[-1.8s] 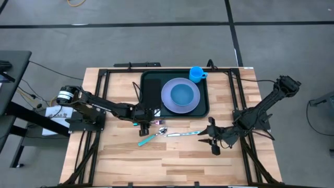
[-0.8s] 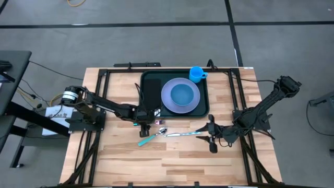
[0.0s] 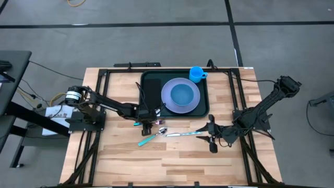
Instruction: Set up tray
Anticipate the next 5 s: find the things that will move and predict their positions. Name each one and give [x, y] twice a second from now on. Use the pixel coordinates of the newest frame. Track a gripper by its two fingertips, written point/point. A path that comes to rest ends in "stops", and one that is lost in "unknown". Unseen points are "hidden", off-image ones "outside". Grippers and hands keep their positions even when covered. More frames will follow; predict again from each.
fork with teal handle: [149, 123] [149, 123] [149, 123] [149, 123] [150, 112] [142, 93] [144, 91] [146, 89] [147, 90] stops
robot's left gripper: [152, 121]/[152, 126] [152, 122]/[152, 125] [153, 124]/[153, 124] [154, 122]/[154, 122] [155, 107]/[155, 107] [145, 86]/[145, 86] [145, 77]/[145, 77] [149, 83]/[149, 83] [149, 84]/[149, 84] [148, 87]/[148, 87] [147, 87]/[147, 87]
robot's right gripper: [196, 137]/[196, 132] [196, 137]/[196, 132] [196, 137]/[196, 132] [196, 137]/[196, 132] [196, 137]/[196, 132] [194, 132]/[194, 127] [191, 125]/[192, 120] stops

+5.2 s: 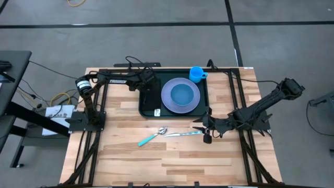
robot's left gripper: [147, 87]/[147, 87] [147, 87]/[148, 87] [152, 87]/[153, 87] [151, 102]/[151, 103] [151, 126]/[151, 127] [148, 135]/[149, 136] [155, 131]/[156, 133] [156, 130]/[158, 135] stops

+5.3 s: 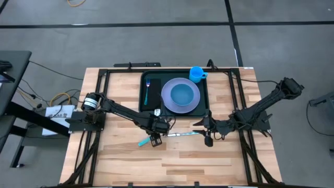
spoon with teal handle: [153, 136] [153, 136] [153, 136] [152, 136] [152, 135] [152, 134] [153, 134] [152, 130] [150, 112] [149, 89] [148, 85]
robot's left gripper: [154, 130]/[156, 136] [154, 130]/[156, 135] [154, 130]/[156, 135] [153, 131]/[155, 136] [154, 132]/[155, 135] [155, 133]/[156, 134] [156, 133]/[156, 133] [156, 131]/[156, 131] [153, 110]/[154, 111] [151, 88]/[151, 88] [148, 83]/[149, 83]
robot's right gripper: [193, 131]/[193, 126] [193, 132]/[193, 127] [193, 132]/[193, 127] [193, 132]/[193, 127] [193, 132]/[193, 127] [193, 132]/[193, 127] [193, 132]/[193, 127] [193, 132]/[193, 127] [193, 132]/[193, 127] [191, 126]/[191, 121] [189, 112]/[190, 108]

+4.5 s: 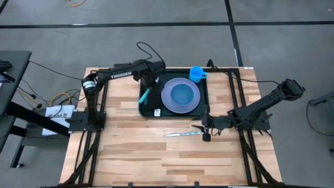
spoon with teal handle: [149, 89] [148, 85] [152, 83] [151, 86] [151, 88] [152, 91] [153, 90] [151, 90] stops
robot's left gripper: [151, 88]/[151, 88] [148, 83]/[149, 83] [152, 80]/[153, 80] [151, 84]/[151, 84] [152, 85]/[152, 85] [153, 89]/[153, 89] [154, 87]/[155, 87] [151, 88]/[151, 88] stops
robot's right gripper: [191, 126]/[191, 121] [189, 112]/[190, 108] stops

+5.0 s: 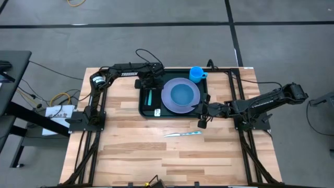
robot's left gripper: [151, 90]/[153, 90] [151, 90]/[154, 90] [150, 91]/[154, 91] [151, 86]/[154, 86] [161, 93]/[164, 96] [157, 123]/[158, 128] [157, 136]/[159, 140] stops
robot's right gripper: [190, 111]/[191, 107] [190, 111]/[191, 107] [190, 111]/[191, 107] [190, 111]/[191, 107] [190, 111]/[191, 107] [193, 120]/[193, 115] [198, 128]/[198, 123] [202, 135]/[202, 131] [200, 136]/[200, 132] stops

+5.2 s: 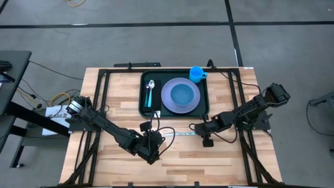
knife with teal handle: [183, 134] [182, 132] [180, 126] [176, 113] [176, 104] [180, 112] [183, 118] [185, 120] stops
robot's left gripper: [159, 137]/[160, 142] [159, 137]/[160, 141] [159, 135]/[160, 140] [159, 134]/[161, 139] [165, 130]/[167, 135] [172, 122]/[174, 127] [177, 117]/[178, 123] [185, 115]/[185, 120] [186, 124]/[185, 128] [187, 121]/[186, 128] [189, 115]/[187, 126]
robot's right gripper: [199, 134]/[199, 132] [198, 133]/[198, 132] [194, 127]/[194, 125] [185, 122]/[185, 120] [183, 108]/[184, 107] [183, 118]/[183, 116] [187, 126]/[187, 124] stops

